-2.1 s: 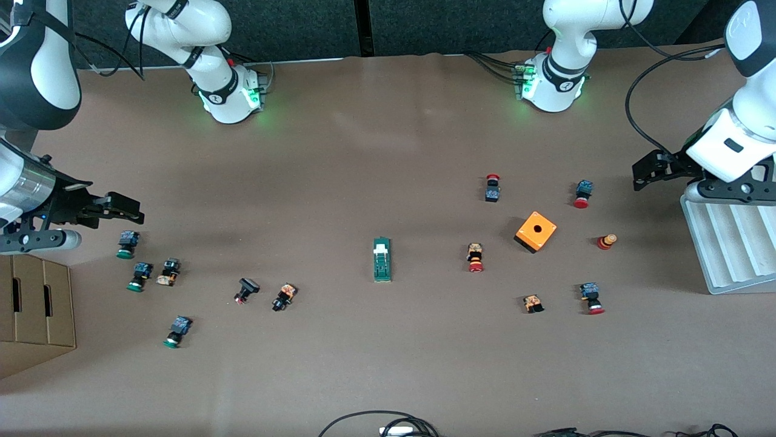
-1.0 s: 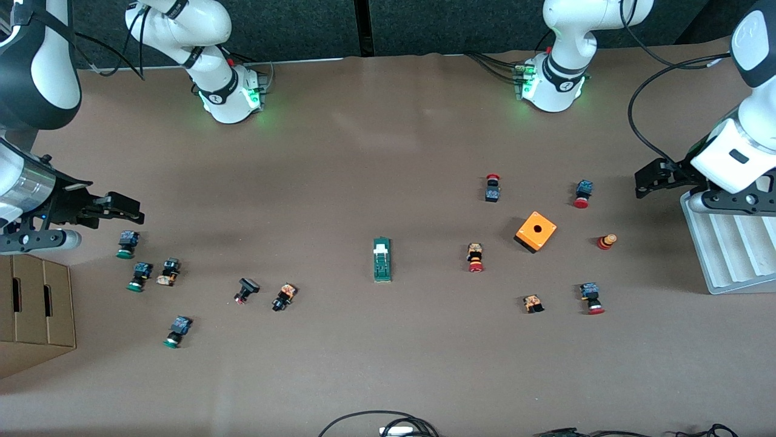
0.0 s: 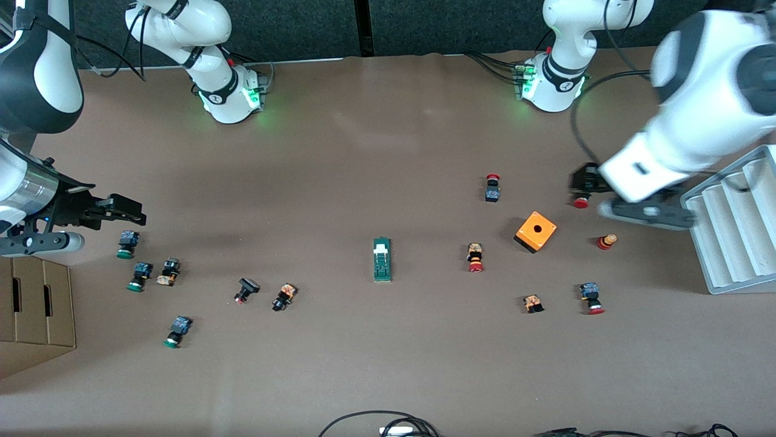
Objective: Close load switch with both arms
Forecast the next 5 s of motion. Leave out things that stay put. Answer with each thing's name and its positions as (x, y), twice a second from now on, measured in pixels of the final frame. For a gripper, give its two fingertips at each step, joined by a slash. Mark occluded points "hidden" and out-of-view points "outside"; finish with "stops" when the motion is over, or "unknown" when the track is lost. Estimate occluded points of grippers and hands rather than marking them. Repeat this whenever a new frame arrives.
robot's left gripper: (574, 196)/(621, 204) (482, 215)/(526, 220) (425, 230)/(464, 225) (396, 233)/(433, 232) (368, 226)/(404, 221) (365, 234)/(398, 226) (357, 236)/(389, 231) (362, 242)/(393, 237) (367, 249)/(398, 245) stops
robot's right gripper: (102, 225)/(143, 221) (102, 225)/(143, 221) (102, 226)/(144, 222) (102, 226)/(144, 222) (104, 226)/(145, 222) (104, 232)/(145, 229) (102, 233)/(143, 230) (98, 237)/(138, 231) (103, 235)/(140, 220) (124, 239)/(157, 213) (143, 255)/(172, 220)

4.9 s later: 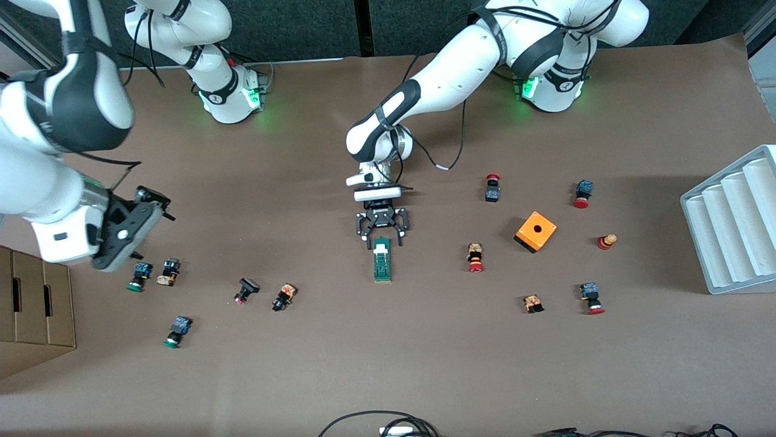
robot's right gripper: (140, 254)/(169, 219) (167, 264)/(190, 226) (189, 282)/(203, 243) (207, 285)/(216, 245) (227, 278)/(234, 239) (252, 272)/(254, 233) (286, 270)/(288, 233) (311, 272)/(314, 238) (325, 272)/(330, 239) (345, 267)/(349, 236) (359, 262)/(364, 232)

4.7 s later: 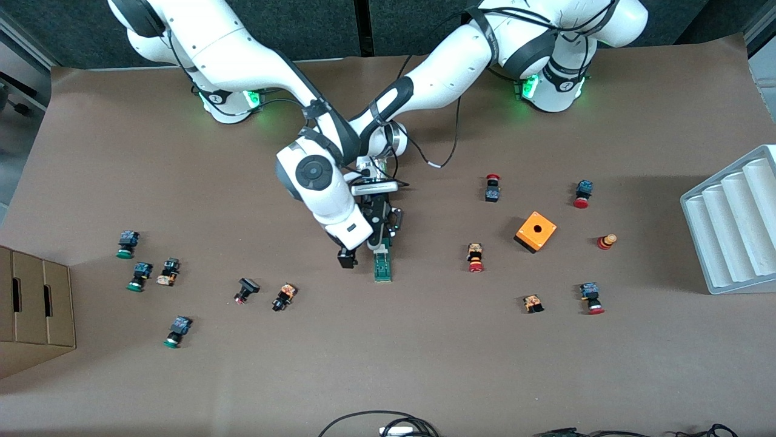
robot's right gripper: (354, 262)/(358, 232) (361, 263)/(366, 233) (366, 262)/(371, 232) (369, 262)/(375, 233) (372, 266)/(378, 238) (373, 269)/(379, 241) (373, 271)/(379, 244) stops

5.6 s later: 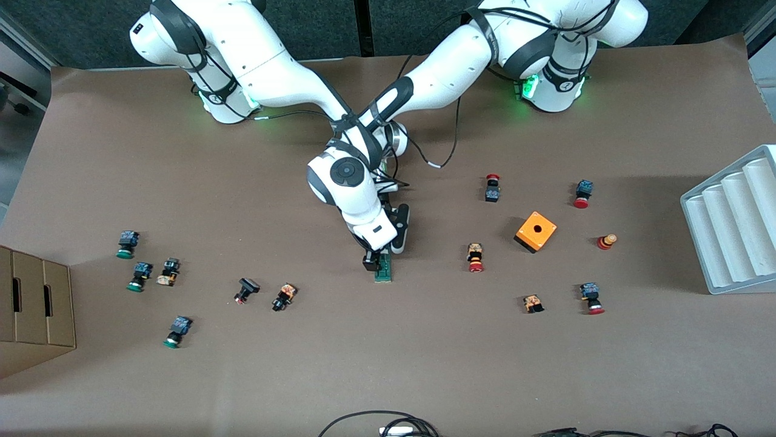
white load switch lever: (381, 250) (381, 250) (382, 252) (382, 253) (382, 255) (382, 258) (382, 261) (382, 266) (382, 269) hidden hidden
robot's right gripper: (378, 268)/(383, 246) (379, 268)/(383, 247) (379, 272)/(384, 251) (379, 273)/(384, 251) (379, 276)/(384, 254) (377, 279)/(383, 258) (376, 282)/(382, 260) (378, 287)/(383, 265) (380, 291)/(386, 269) (380, 295)/(386, 273) (381, 298)/(387, 276)

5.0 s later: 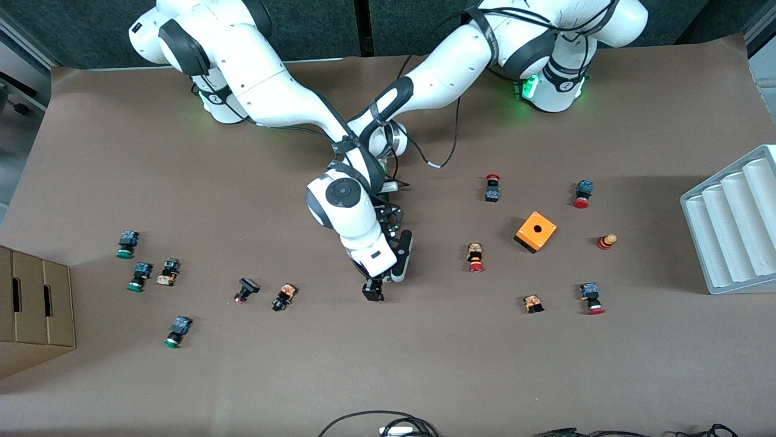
robot's left gripper: (374, 250)/(390, 248) (374, 250)/(390, 248) (374, 250)/(390, 248) (374, 250)/(390, 248) (374, 250)/(390, 248) (374, 250)/(390, 248) (374, 250)/(390, 248) (368, 248)/(398, 244) (367, 247)/(397, 243) (367, 242)/(397, 234) (368, 238)/(398, 230)
robot's right gripper: (381, 298)/(387, 276) (381, 299)/(387, 277) (383, 300)/(389, 278) (381, 306)/(389, 277) (375, 294)/(387, 262) (358, 287)/(375, 253) (332, 276)/(356, 241) (269, 272)/(305, 243) (231, 256)/(273, 239) (163, 239)/(206, 229) (145, 228)/(188, 221)

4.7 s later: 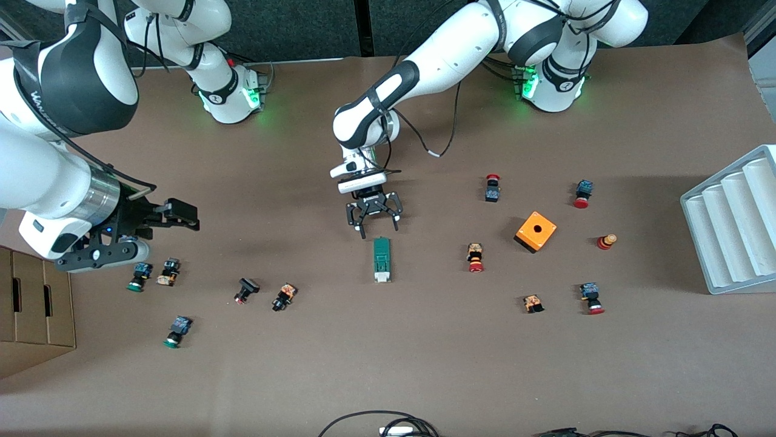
robot's left gripper: (366, 240)/(396, 233) (369, 236)/(399, 227) (372, 233)/(402, 229) (378, 228)/(408, 232) (394, 225)/(424, 238) (418, 223)/(451, 243) (461, 221)/(501, 241) (514, 234)/(561, 249) (579, 246)/(628, 253) (631, 229)/(681, 230) (647, 188)/(698, 190)
robot's right gripper: (153, 234)/(196, 226) (124, 227)/(167, 223) (60, 226)/(104, 229) (58, 225)/(101, 226) (71, 238)/(113, 238) (81, 238)/(121, 243) (84, 237)/(125, 238) (87, 238)/(129, 237) (83, 238)/(125, 237) stops

